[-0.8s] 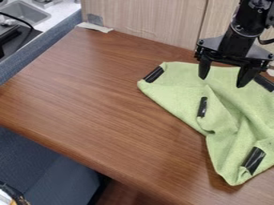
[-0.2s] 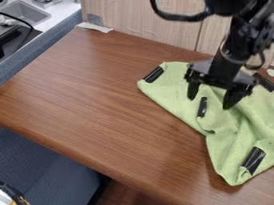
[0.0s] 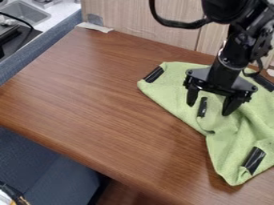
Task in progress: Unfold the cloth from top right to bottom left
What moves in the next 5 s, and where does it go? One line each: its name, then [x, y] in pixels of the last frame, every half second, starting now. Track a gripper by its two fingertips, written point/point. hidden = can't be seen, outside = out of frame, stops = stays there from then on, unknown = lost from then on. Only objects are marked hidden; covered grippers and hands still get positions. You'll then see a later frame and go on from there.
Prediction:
green cloth with black taped corners: [223, 113] [223, 113] [222, 113] [222, 113] [221, 113] [222, 112] [222, 112] [218, 115] [213, 120] [211, 122] [210, 123]
black robot gripper: [190, 106]/[225, 115] [183, 113]/[215, 121] [186, 116]/[211, 122] [190, 119]/[207, 123] [193, 120]/[203, 123] [197, 115]/[204, 116] [199, 104]/[205, 105] [173, 108]/[180, 110] [149, 140]/[157, 141] [143, 153]/[150, 154] [141, 162]/[151, 163]

